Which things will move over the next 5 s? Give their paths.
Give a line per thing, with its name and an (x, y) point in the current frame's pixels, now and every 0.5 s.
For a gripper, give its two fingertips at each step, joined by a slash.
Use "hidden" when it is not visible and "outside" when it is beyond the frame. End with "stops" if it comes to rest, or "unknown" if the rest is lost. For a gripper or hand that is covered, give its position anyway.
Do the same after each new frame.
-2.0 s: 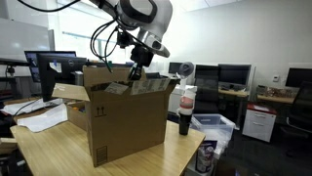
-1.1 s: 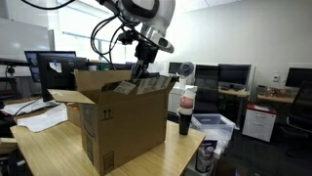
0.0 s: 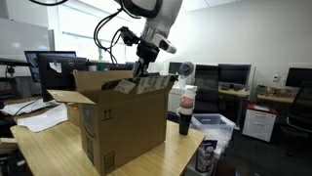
gripper: (133, 88)/(133, 88) (131, 91)/(131, 91) (132, 93)/(132, 93) (132, 93)/(132, 93) (134, 95)/(130, 91) (141, 89)/(130, 87) (146, 87)/(131, 88) (148, 86)/(132, 89) (150, 83)/(134, 86) (151, 79)/(135, 84) (152, 80)/(135, 84)

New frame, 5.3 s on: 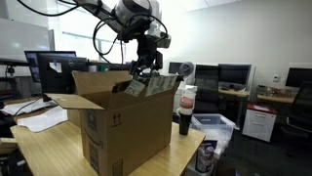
gripper: (151, 82)/(135, 85) (149, 88)/(134, 89) (150, 91)/(134, 91) (153, 89)/(137, 89) (157, 82)/(141, 84) (159, 80)/(143, 82) (161, 80)/(145, 82) (162, 81)/(145, 83) (161, 85)/(145, 86) (160, 92)/(144, 91) (159, 97)/(144, 94)

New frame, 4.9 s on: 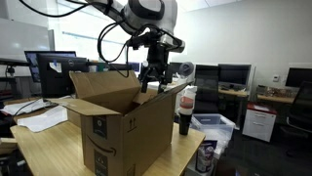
gripper: (159, 96)/(144, 93) (159, 98)/(144, 94) (160, 98)/(145, 94) (163, 94)/(148, 91) (167, 88)/(151, 86) (169, 88)/(153, 87) (169, 92)/(153, 89) (168, 98)/(153, 94) (167, 104)/(152, 99) (160, 100)/(146, 95) (148, 79)/(135, 76)

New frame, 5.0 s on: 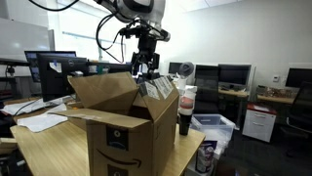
gripper: (148, 79)/(135, 76) (131, 76)/(119, 73) (113, 84)/(101, 80) (101, 85)/(87, 83) (96, 77)/(82, 77) (88, 88)/(74, 88) (79, 99)/(67, 96) (72, 100)/(62, 96) (79, 101)/(69, 98) (81, 106)/(72, 102) (77, 109)/(70, 106)

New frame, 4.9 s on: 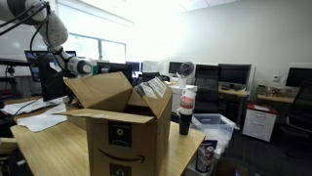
small cardboard box with toys: (89, 113) (89, 113) (90, 113) (91, 111) (93, 102) (96, 93) (99, 83) (103, 72) (108, 60) (112, 55) (117, 55)
gripper: (78, 109)/(70, 105) (77, 111)/(72, 109) (80, 111)/(79, 111) (81, 111)/(80, 110) (83, 100)/(82, 100) (85, 87)/(84, 87) (84, 78)/(84, 77) (88, 64)/(87, 64) (94, 53)/(93, 53) (97, 49)/(96, 49) (105, 49)/(104, 49)

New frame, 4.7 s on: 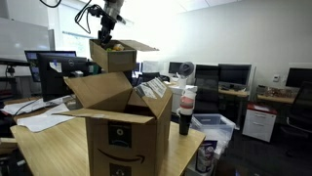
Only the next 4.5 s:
small cardboard box with toys: (115, 55) (120, 55) (121, 51) (121, 47) (123, 44) (127, 45) (130, 48) (128, 53) (126, 57) (124, 61)
gripper: (101, 49)/(100, 49) (107, 48)/(106, 48) (106, 44)/(105, 44) (106, 40)/(105, 39) (109, 37)/(109, 37) (113, 39)/(113, 39) (116, 41)/(116, 40) (116, 47)/(116, 46) (112, 49)/(112, 48) (109, 50)/(109, 50)

